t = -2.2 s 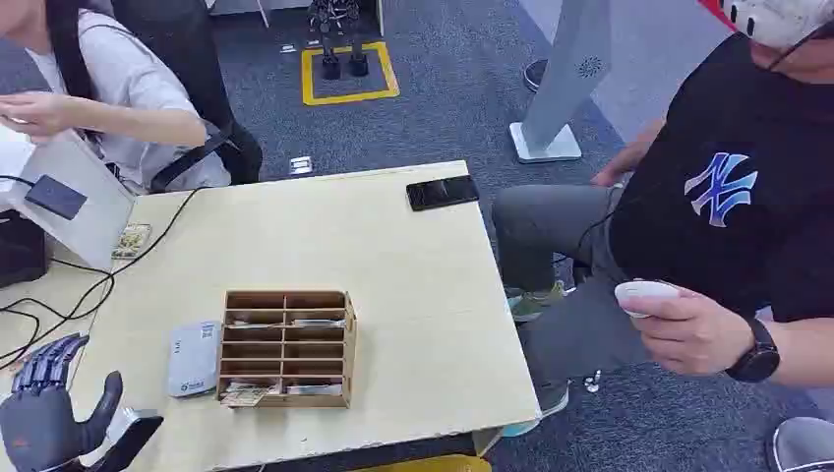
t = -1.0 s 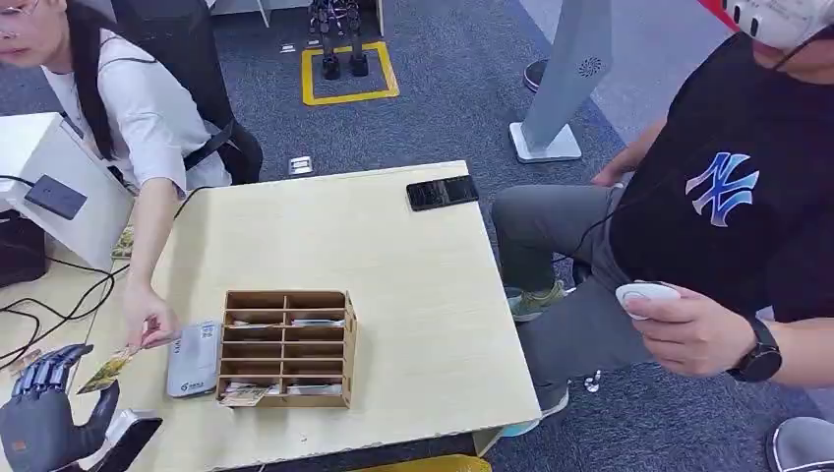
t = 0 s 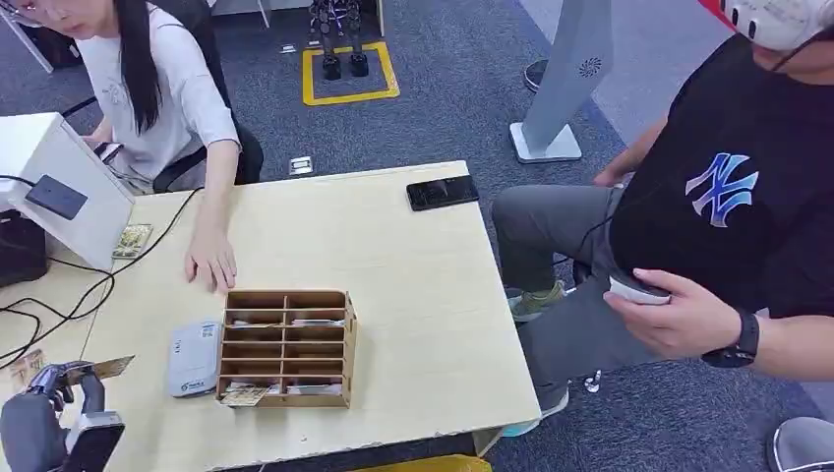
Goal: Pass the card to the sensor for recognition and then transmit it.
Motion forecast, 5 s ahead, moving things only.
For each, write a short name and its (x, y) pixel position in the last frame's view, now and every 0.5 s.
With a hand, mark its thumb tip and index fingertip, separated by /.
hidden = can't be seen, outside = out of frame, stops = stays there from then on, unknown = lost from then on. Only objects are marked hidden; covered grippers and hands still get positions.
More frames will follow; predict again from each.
yellow picture card: (100, 370) (113, 359) (126, 348) (139, 346) (155, 346) (169, 345) (173, 344) (168, 344) (162, 344) (126, 301) (89, 258)
beige picture card: (248, 394) (252, 393) (257, 391) (262, 392) stops
white VR controller: (648, 295) (629, 292) (611, 290) (599, 288) (588, 286) (579, 296) (569, 307) (578, 286) (593, 257) (562, 247) (531, 237)
thin dark smartphone: (107, 153) (102, 148) (97, 144) (83, 128) (60, 108) (60, 96) (65, 101) (65, 97) (65, 89) (66, 100) (67, 111)
robot hand: (89, 374)/(90, 365) (105, 363)/(93, 355) (121, 352)/(96, 345) (135, 349)/(109, 341) (151, 348)/(128, 339) (166, 347)/(142, 336) (169, 346)/(148, 334) (163, 348)/(146, 334) (155, 351)/(143, 335) (119, 307)/(99, 295) (83, 263)/(55, 255)
assistant's right-side hand: (190, 279)/(212, 291) (217, 286)/(240, 290) (245, 292)/(267, 288) (235, 263)/(257, 268) (219, 232)/(240, 247) (219, 234)/(237, 249) (219, 236)/(237, 250) (219, 241)/(236, 256) (219, 248)/(235, 263) (194, 238)/(212, 258) (170, 228)/(189, 253)
assistant's left-side hand: (94, 141)/(90, 147) (85, 134)/(88, 143) (76, 127)/(86, 139) (67, 117)/(78, 128) (57, 105)/(67, 115) (71, 80)/(70, 98) (69, 92)/(75, 106) (69, 87)/(67, 102) (70, 74)/(57, 95) (57, 85)/(55, 103) (43, 95)/(53, 110)
operator's right-side hand: (635, 271)/(605, 297) (616, 270)/(587, 295) (597, 269)/(569, 293) (586, 269)/(560, 292) (576, 271)/(552, 293) (565, 276)/(543, 301) (555, 288)/(536, 314) (566, 265)/(541, 290) (582, 232)/(550, 256) (556, 224)/(522, 243) (530, 215)/(495, 230)

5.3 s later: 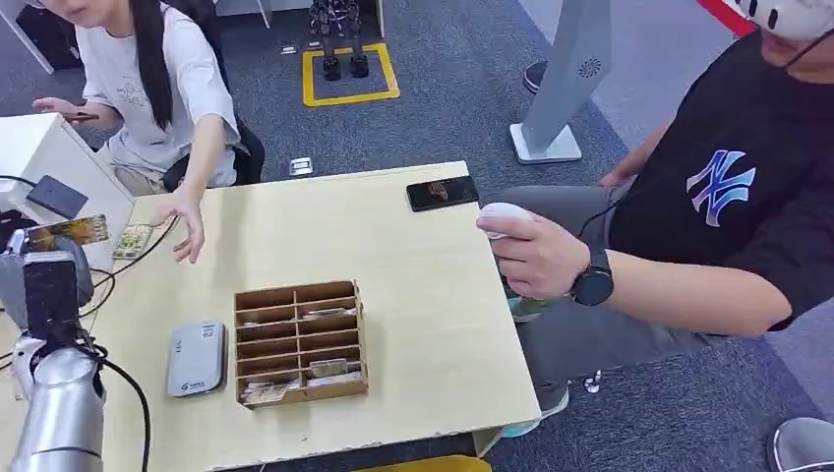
yellow picture card: (68, 232) (96, 240) (110, 238) (125, 236) (132, 235) (129, 238) stops
white VR controller: (512, 231) (517, 236) (601, 215) (685, 195) (733, 194) (727, 222) (721, 250) (705, 246) (688, 233) (674, 226) (667, 228)
thin dark smartphone: (68, 117) (63, 123) (57, 107) (51, 91) (47, 78) (48, 69) (49, 59) (49, 57) (48, 57) (45, 59) (43, 62)
robot hand: (61, 237)/(29, 231) (92, 243)/(89, 233) (101, 269)/(78, 230) (109, 295)/(68, 227) (129, 332)/(82, 249) (169, 387)/(134, 309) (210, 442)/(186, 369) (232, 452)/(220, 381) (251, 450)/(250, 382) (280, 440)/(285, 373) (304, 425)/(312, 359)
assistant's right-side hand: (155, 222)/(176, 250) (113, 235)/(108, 248) (126, 227)/(123, 240) (138, 220)/(137, 232) (144, 216)/(144, 228) (140, 219)/(138, 233) (136, 222)/(133, 237) stops
assistant's left-side hand: (35, 102)/(52, 115) (18, 111)/(39, 117) (20, 96)/(34, 106) (21, 81)/(29, 95) (23, 68)/(27, 85) (26, 59)/(29, 77) (29, 50)/(31, 68) (32, 49)/(31, 67) (35, 49)/(30, 67) (43, 47)/(31, 69) (54, 46)/(31, 68)
operator's right-side hand: (515, 210)/(478, 223) (521, 215)/(483, 227) (605, 194)/(566, 203) (689, 173)/(649, 180) (736, 173)/(696, 178) (728, 204)/(691, 210) (721, 235)/(686, 241) (706, 231)/(672, 237) (689, 219)/(655, 224) (676, 210)/(641, 217) (669, 213)/(635, 220)

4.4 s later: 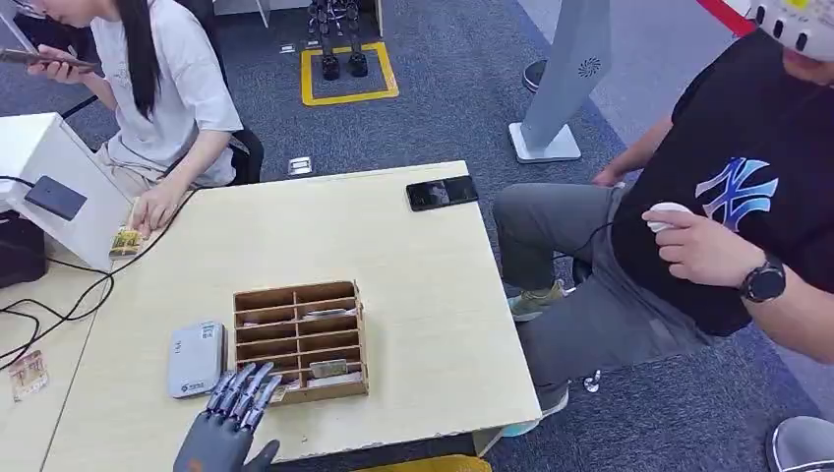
robot hand: (275, 443)/(279, 377) (302, 426)/(310, 360) (309, 420)/(318, 355) (310, 421)/(319, 354) (310, 421)/(320, 354) (297, 413)/(305, 346) (292, 409)/(298, 342) (290, 407)/(295, 341) (288, 406)/(293, 340) (285, 405)/(291, 339) (284, 398)/(288, 351)
assistant's right-side hand: (134, 223)/(136, 231) (133, 224)/(133, 232) (130, 220)/(136, 235) (125, 221)/(132, 242) (123, 223)/(128, 246) (124, 222)/(129, 246) (128, 224)/(128, 243) (134, 223)/(132, 238) (140, 221)/(137, 233) stops
operator's right-side hand: (678, 210)/(642, 216) (669, 213)/(635, 219) (670, 214)/(635, 222) (675, 220)/(641, 227) (675, 221)/(641, 229) (675, 222)/(641, 229) (676, 222)/(642, 231) stops

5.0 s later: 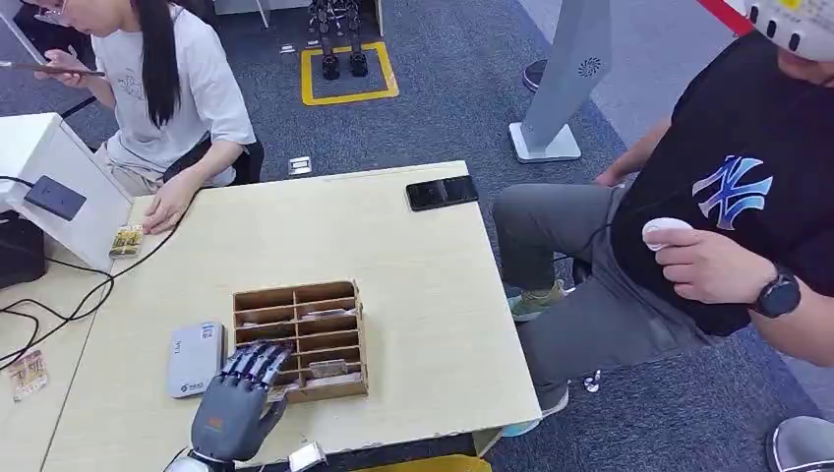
wooden card organizer: (300, 343) (293, 356) stops
beige picture card: (266, 392) hidden hidden hidden hidden (242, 390) (242, 390) (242, 390) (244, 389) (247, 389) (251, 399)
white VR controller: (675, 241) (676, 238) (691, 228) (741, 208) (760, 203) (768, 203) (791, 199) (801, 190) (785, 181) (755, 179) (726, 175)
thin dark smartphone: (53, 69) (56, 71) (55, 76) (53, 83) (50, 89) (47, 94) (58, 113) (68, 127) hidden hidden hidden
robot hand: (284, 398)/(288, 351) (278, 390)/(281, 369) (277, 389)/(281, 373) (271, 383)/(276, 370) (238, 369)/(245, 356) (199, 353)/(208, 340) (199, 354)/(203, 321) (170, 402)/(170, 338) (63, 463)/(81, 382) (10, 470)/(41, 390) (13, 470)/(46, 387)
assistant's right-side hand: (146, 214)/(142, 229) (146, 218)/(142, 229) (149, 217)/(145, 226) (150, 215)/(146, 225) (152, 214)/(147, 223) (155, 213)/(149, 222) (179, 222)/(180, 231) (199, 239)/(205, 247) (191, 268)/(198, 282) (197, 342)/(217, 357) (220, 406)/(242, 404)
assistant's left-side hand: (46, 53)/(38, 74) (56, 55)/(41, 77) (59, 59)/(42, 81) (52, 68)/(40, 88) (43, 76)/(36, 94) (34, 83)/(31, 99) (35, 101)/(43, 111) (40, 112)/(53, 122) outside outside outside
operator's right-side hand: (679, 227)/(645, 236) (681, 225)/(647, 234) (696, 211)/(661, 222) (751, 185)/(712, 197) (770, 180)/(729, 191) (778, 180)/(736, 189) (798, 176)/(754, 190) (803, 168)/(757, 186) (785, 159)/(740, 177) (755, 153)/(716, 172) (725, 152)/(689, 171)

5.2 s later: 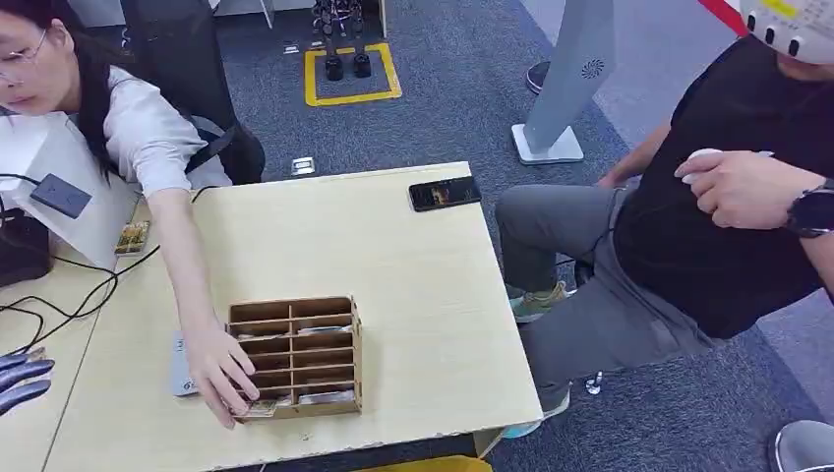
wooden card organizer: (294, 359) (294, 359) (294, 359) (294, 359) (291, 359) (286, 356) (284, 355) stops
white VR controller: (715, 172) (714, 178) (717, 182) (719, 185) (712, 182) (707, 183) (704, 186) (711, 188) (720, 194) (729, 195) (730, 189)
robot hand: (16, 470)/(50, 385) (77, 442)/(123, 343) (119, 457)/(164, 366) (161, 470)/(206, 388) (211, 470)/(251, 396) (239, 460)/(274, 385) (260, 442)/(288, 368) (264, 424)/(289, 352) (250, 415)/(273, 342) (230, 427)/(254, 353) (202, 455)/(229, 377)
assistant's right-side hand: (229, 424)/(246, 411) (206, 256)/(209, 246) (221, 279)/(229, 277) (236, 300)/(249, 307) (237, 306)/(250, 311) (235, 304)/(248, 309) (233, 303)/(246, 308) stops
operator's right-side hand: (713, 153)/(676, 172) (713, 157)/(674, 176) (716, 163)/(679, 180) (719, 168)/(684, 184) (711, 164)/(676, 179) (707, 165)/(671, 181) (704, 167)/(667, 184) (710, 167)/(674, 186) (720, 172)/(683, 191) (729, 170)/(693, 191) (730, 164)/(693, 183)

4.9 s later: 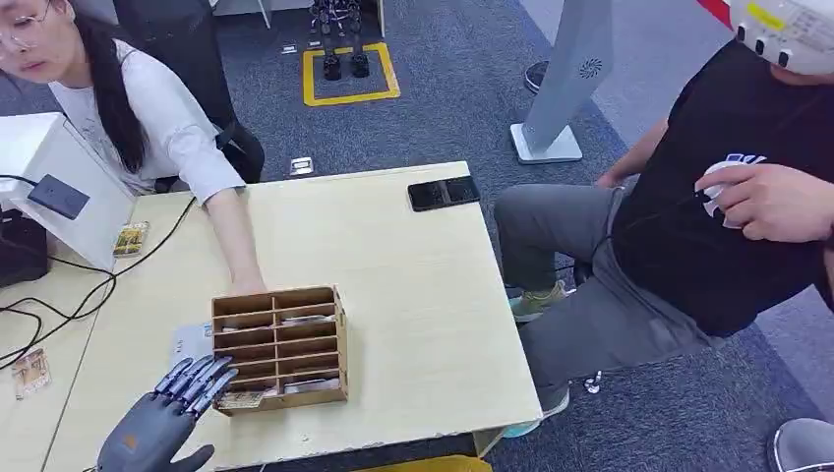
white VR controller: (732, 190) (723, 185) (716, 184) (711, 186) (709, 190) (709, 193) (708, 195) (708, 198) (752, 166) (817, 119) hidden
robot hand: (211, 449)/(236, 372) (179, 470)/(211, 392) (205, 464)/(235, 386) (224, 458)/(251, 381) (229, 454)/(255, 377) (228, 447)/(254, 373) (230, 439)/(253, 371) (233, 432)/(253, 368) (228, 412)/(232, 393) stops
operator's right-side hand: (732, 166)/(696, 185) (722, 160)/(687, 179) (715, 164)/(679, 181) (709, 167)/(673, 184) (708, 171)/(671, 188) (708, 174)/(672, 193) (708, 177)/(674, 196) (709, 179)/(676, 199) (758, 143)/(722, 166) (829, 89)/(790, 115) outside

